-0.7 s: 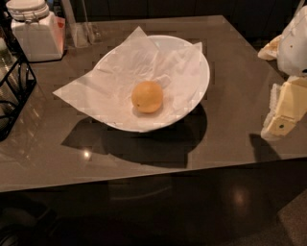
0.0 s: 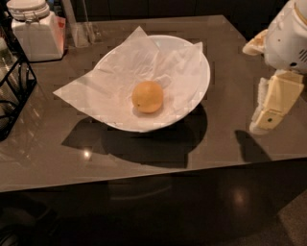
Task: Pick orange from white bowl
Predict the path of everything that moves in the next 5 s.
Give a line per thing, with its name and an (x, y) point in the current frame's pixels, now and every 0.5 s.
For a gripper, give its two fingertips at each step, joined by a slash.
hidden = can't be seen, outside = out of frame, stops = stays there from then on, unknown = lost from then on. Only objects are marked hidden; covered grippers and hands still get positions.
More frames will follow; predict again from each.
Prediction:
robot gripper: (256, 131)/(244, 51) (227, 117)/(209, 41) (207, 111)/(187, 38) (193, 109)/(172, 40) (179, 107)/(156, 41) (163, 95)/(143, 31) (156, 90)/(139, 33) (151, 91)/(136, 41) (143, 96)/(131, 55) (143, 103)/(131, 67) (146, 106)/(134, 71)

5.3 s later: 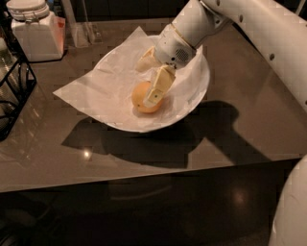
orange: (147, 97) (147, 97) (147, 97) (147, 97) (147, 97) (147, 97) (147, 98) (148, 98) (148, 98) (145, 83) (145, 76)
robot gripper: (148, 104)/(137, 69) (152, 106)/(142, 70) (153, 110)/(144, 74) (152, 112)/(146, 77) (152, 113)/(146, 79) (150, 110)/(147, 81) (150, 109)/(148, 82) (150, 109)/(148, 82) (150, 110)/(148, 82) (147, 96)/(144, 64) (148, 92)/(143, 53)

